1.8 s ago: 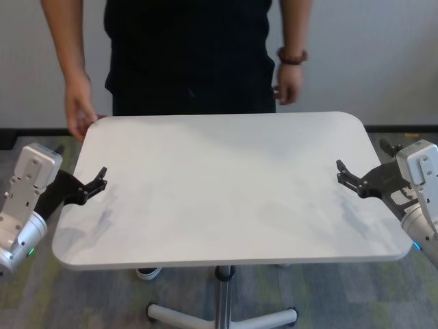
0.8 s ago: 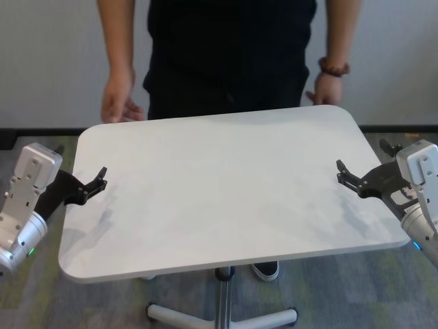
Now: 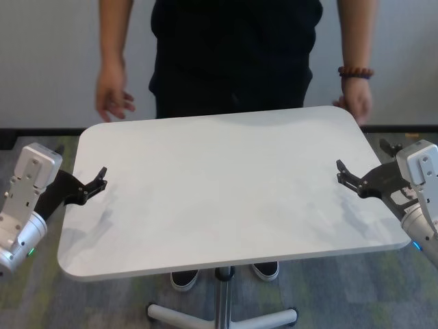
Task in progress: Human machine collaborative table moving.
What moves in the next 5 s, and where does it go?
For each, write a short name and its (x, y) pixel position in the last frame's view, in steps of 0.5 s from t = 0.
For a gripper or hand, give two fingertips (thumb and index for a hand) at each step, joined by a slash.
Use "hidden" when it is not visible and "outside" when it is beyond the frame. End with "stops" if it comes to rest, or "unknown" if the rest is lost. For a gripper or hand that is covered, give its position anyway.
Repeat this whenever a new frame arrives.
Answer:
hand on the left: (120, 116)/(108, 121) (105, 129)/(89, 135) (97, 136)/(79, 142) (101, 133)/(83, 140) (103, 133)/(84, 139) stops
hand on the right: (348, 114)/(361, 124) (338, 123)/(363, 128) (333, 129)/(366, 131) (336, 132)/(371, 134) (338, 135)/(373, 136) stops
robot's left gripper: (58, 137)/(98, 156) (58, 134)/(98, 155) (51, 132)/(93, 155) (24, 146)/(68, 170) outside/(35, 200) outside/(21, 236) outside/(24, 260) (9, 234)/(48, 267) (36, 231)/(72, 264) (64, 231)/(93, 266) (83, 233)/(105, 268)
robot's right gripper: (338, 157)/(378, 138) (337, 156)/(377, 138) (332, 157)/(374, 138) (326, 173)/(369, 153) (318, 205)/(363, 182) (300, 242)/(342, 213) (289, 267)/(325, 233) (290, 273)/(323, 238) (299, 272)/(330, 237) (303, 269)/(335, 234) (306, 267)/(338, 233)

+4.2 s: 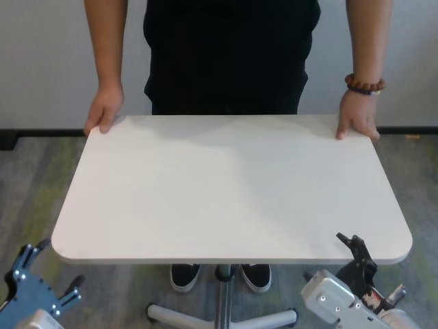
hand on the left: (104, 131)/(86, 136) (103, 132)/(85, 137) (102, 132)/(84, 138) (101, 133)/(83, 138) (102, 132)/(84, 137) (104, 130)/(86, 135) (104, 130)/(85, 135) (103, 130)/(84, 135) (104, 130)/(85, 135) (103, 130)/(84, 135) (106, 112)/(83, 128)
robot's left gripper: (47, 229)/(81, 263) (74, 233)/(99, 268) (88, 229)/(109, 264) (99, 218)/(120, 252) (104, 212)/(125, 245) (104, 207)/(126, 239) stops
robot's right gripper: (301, 271)/(333, 236) (304, 268)/(336, 234) (307, 267)/(338, 232) (307, 263)/(338, 229) (307, 259)/(338, 225) (307, 258)/(338, 225) (307, 259)/(337, 225) (307, 260)/(334, 225) (306, 258)/(331, 223) (307, 255)/(330, 219) (306, 253)/(327, 217)

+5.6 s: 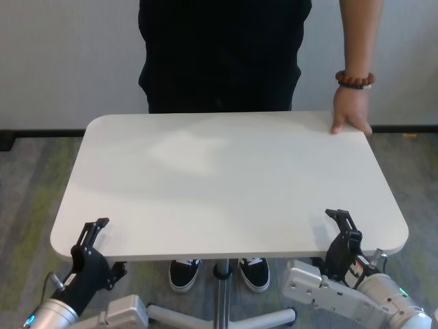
hand on the left: outside outside outside outside outside (84, 130)/(70, 143) (89, 137)/(78, 146) (93, 146)/(79, 147) stops
hand on the right: (334, 132)/(370, 134) (335, 133)/(371, 135) (336, 134)/(372, 136) (336, 134)/(372, 136) (337, 134)/(372, 136) (344, 137)/(372, 138) (357, 143)/(375, 144) (359, 146)/(376, 147) stops
robot's left gripper: (104, 206)/(126, 238) (104, 206)/(126, 238) (104, 206)/(126, 238) (104, 206)/(126, 238) (105, 207)/(125, 236) (108, 211)/(122, 232) (111, 216)/(119, 229) stops
robot's right gripper: (306, 250)/(324, 213) (300, 250)/(320, 213) (297, 250)/(318, 214) (298, 250)/(319, 214) (300, 247)/(318, 216) (302, 243)/(316, 219) stops

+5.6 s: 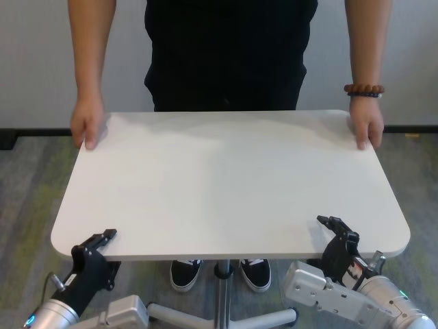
white rolling table: (228, 193) (228, 193) (228, 190) (229, 185) (228, 179) (225, 172) (224, 164) (226, 159) (224, 154) (226, 150) (229, 146)
hand on the left: (90, 147)/(78, 147) (91, 148)/(78, 148) (91, 146)/(77, 144) (90, 141)/(76, 138) (89, 134)/(75, 132) (86, 128)/(72, 127) (85, 124)/(70, 123) (90, 117)/(75, 116) (89, 114)/(74, 114) (93, 111)/(78, 111) (98, 107)/(83, 107)
hand on the right: (362, 147)/(376, 147) (362, 148)/(376, 147) (367, 145)/(379, 144) (375, 140)/(382, 137) (377, 134)/(383, 130) (372, 126)/(378, 122) (368, 117)/(374, 114) (369, 115)/(375, 111) (365, 107)/(371, 104) (367, 104)/(372, 101) (369, 101)/(374, 98)
robot's left gripper: (111, 217)/(118, 228) (111, 217)/(118, 227) (111, 214)/(118, 224) (110, 207)/(118, 218) (108, 200)/(116, 210) (109, 192)/(116, 202) (118, 185)/(125, 196) (125, 177)/(132, 188) (131, 169)/(137, 179) (137, 164)/(143, 174) (139, 162)/(145, 172)
robot's right gripper: (303, 243)/(316, 219) (303, 242)/(316, 219) (305, 241)/(318, 218) (302, 237)/(314, 214) (294, 229)/(306, 205) (287, 218)/(299, 194) (287, 209)/(298, 185) (289, 201)/(300, 177) (290, 191)/(301, 168) (290, 187)/(300, 163) (292, 185)/(302, 162)

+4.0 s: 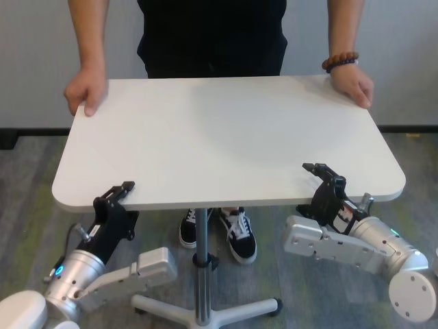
white rolling table: (224, 154) (226, 150) (229, 146) (230, 147) (230, 149) (228, 152) (226, 155) (225, 158) stops
hand on the left: (89, 114)/(74, 114) (93, 111)/(78, 111) (98, 107)/(83, 107) (100, 109)/(85, 109) (102, 112)/(88, 112) (101, 117)/(87, 117) (100, 120)/(86, 120) (101, 123)/(87, 123) (100, 125)/(87, 125) stops
hand on the right: (365, 107)/(371, 104) (367, 104)/(372, 101) (369, 101)/(374, 98) (367, 101)/(372, 99) (365, 103)/(370, 100) (361, 105)/(367, 101) (358, 108)/(364, 104) (357, 110)/(362, 107) stops
robot's left gripper: (131, 169)/(137, 179) (137, 164)/(143, 174) (139, 162)/(145, 172) (139, 164)/(145, 174) (141, 167)/(147, 177) (140, 170)/(146, 180) (137, 175)/(143, 184) (136, 179)/(141, 188) (134, 181)/(139, 190) (135, 182)/(140, 192) (137, 184)/(141, 193)
robot's right gripper: (290, 191)/(301, 168) (290, 187)/(300, 163) (292, 185)/(302, 162) (294, 185)/(304, 162) (294, 185)/(303, 162) (292, 187)/(300, 164) (289, 192)/(298, 169) (288, 196)/(296, 173) stops

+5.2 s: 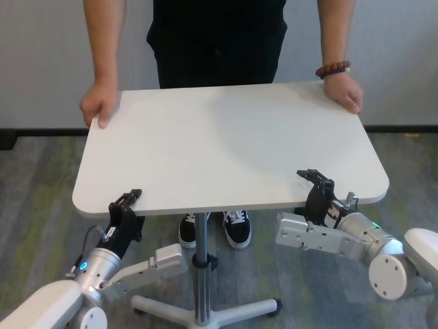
white rolling table: (225, 160) (224, 160) (223, 159) (223, 159) (223, 159) (223, 158) (222, 157) (219, 156) stops
hand on the left: (103, 127)/(89, 126) (102, 127)/(88, 126) (100, 126)/(87, 126) (99, 126)/(86, 126) (100, 125)/(86, 125) (100, 125)/(86, 125) (99, 125)/(86, 124) (96, 123)/(81, 123) (94, 121)/(79, 121) (95, 120)/(81, 120) (97, 119)/(82, 120)
hand on the right: (356, 112)/(361, 108) (355, 112)/(361, 108) (353, 113)/(358, 109) (351, 114)/(357, 110) (352, 114)/(358, 110) (352, 113)/(358, 110) (351, 111)/(357, 108) (346, 110)/(350, 106) (342, 108)/(347, 105) (343, 109)/(348, 106) (345, 111)/(350, 107)
robot's left gripper: (137, 184)/(141, 193) (136, 184)/(141, 193) (135, 181)/(142, 195) (132, 176)/(145, 199) (133, 177)/(146, 206) (132, 184)/(143, 215) (123, 188)/(134, 219) (110, 193)/(125, 225) (98, 195)/(120, 229) (86, 186)/(114, 220) (81, 173)/(111, 208)
robot's right gripper: (288, 195)/(296, 173) (287, 197)/(296, 173) (285, 201)/(296, 170) (284, 203)/(297, 168) (281, 207)/(292, 172) (274, 217)/(285, 180) (271, 226)/(282, 189) (267, 236)/(279, 198) (254, 233)/(269, 193) (242, 218)/(261, 177) (238, 202)/(259, 160)

